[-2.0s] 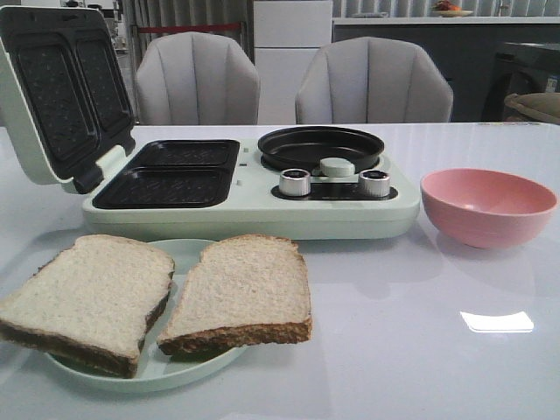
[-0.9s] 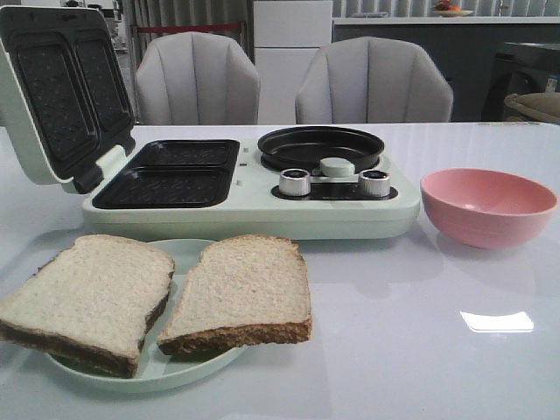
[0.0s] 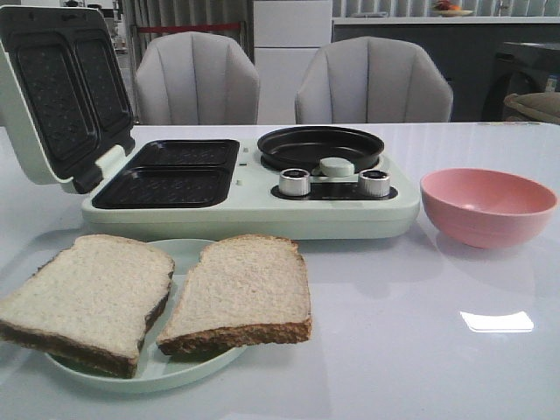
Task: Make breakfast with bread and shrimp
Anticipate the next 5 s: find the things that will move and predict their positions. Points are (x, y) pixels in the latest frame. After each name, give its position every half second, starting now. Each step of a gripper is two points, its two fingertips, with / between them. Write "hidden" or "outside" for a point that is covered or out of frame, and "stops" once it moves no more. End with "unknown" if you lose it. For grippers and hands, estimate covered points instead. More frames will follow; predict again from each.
bread slice: (87, 303) (87, 303) (87, 303) (87, 303) (87, 303) (87, 303) (87, 303) (98, 293) (112, 229) (147, 90) (192, 69)
robot's left gripper: outside outside outside outside outside (3, 267)/outside (55, 261)/(11, 337) (59, 275)/(42, 301) (62, 170)/(53, 193) (81, 13)/(79, 35) (145, 9)/(145, 26)

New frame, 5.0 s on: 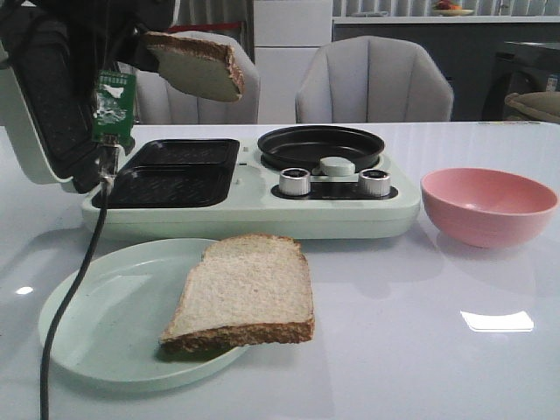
bread slice: (192, 67) (193, 118) (186, 137) (186, 144) stops
robot's left gripper: (144, 8)/(144, 25) (159, 79)/(159, 91) (153, 113)/(154, 126) (148, 93)/(154, 126) (107, 42)/(138, 77) outside outside stops

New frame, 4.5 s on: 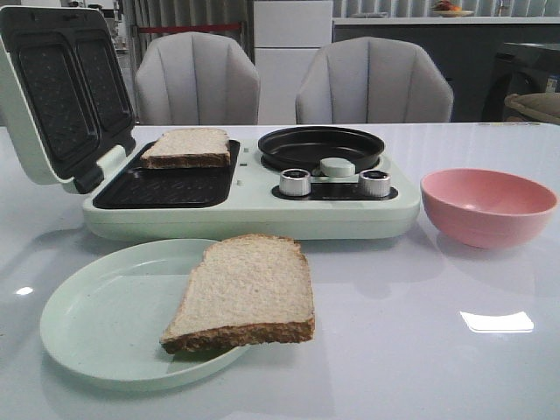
bread slice: (244, 294) (244, 294) (244, 294) (244, 294) (244, 294) (232, 293) (215, 302) (210, 299) (173, 173) (168, 136) (161, 161)
pale green plate: (155, 313) (155, 313) (155, 313) (155, 313) (155, 313) (145, 317) (136, 320) stops
robot's right gripper: outside outside outside (436, 168)/(498, 189) (310, 228)/(349, 251) (275, 258)/(308, 279) (241, 243)/(271, 269) (246, 245)/(260, 257) (216, 121)/(229, 135) (202, 92)/(213, 106) (194, 126)/(207, 140)

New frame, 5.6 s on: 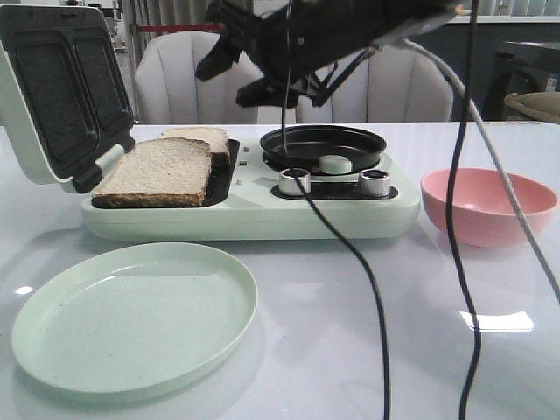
sandwich maker lid: (63, 94) (63, 94) (63, 94) (63, 94) (63, 94) (63, 94) (63, 94) (63, 94) (63, 94) (63, 94) (80, 95)
robot's right gripper: (199, 72)/(231, 97) outside outside outside outside stops

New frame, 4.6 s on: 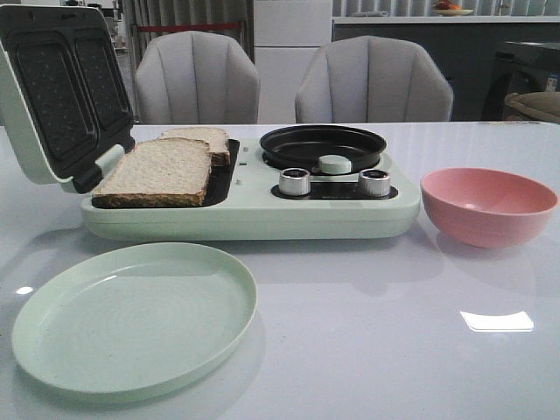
sandwich maker lid: (63, 94) (85, 95) (113, 104) (165, 147) stops
robot's left gripper: outside outside outside (206, 93)/(215, 87) (177, 70)/(187, 67) outside outside stops

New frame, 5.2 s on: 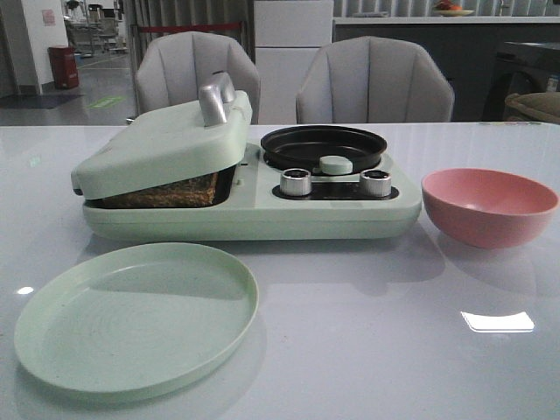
pink bowl: (488, 207) (488, 207) (488, 207) (455, 153) (413, 92) (345, 19) (333, 66) (328, 80) (330, 58) (341, 50) (417, 79)
shrimp: hidden hidden hidden hidden hidden (349, 39) (339, 110) (331, 127) (320, 142) (314, 150) (314, 150)
robot's right gripper: outside outside (529, 178)/outside (529, 187)/(547, 190) (458, 85)/(473, 89) outside (368, 34)/(381, 26) (346, 41)/(356, 28) (345, 9)/outside (365, 60)/(378, 59) (468, 47)/(483, 49)

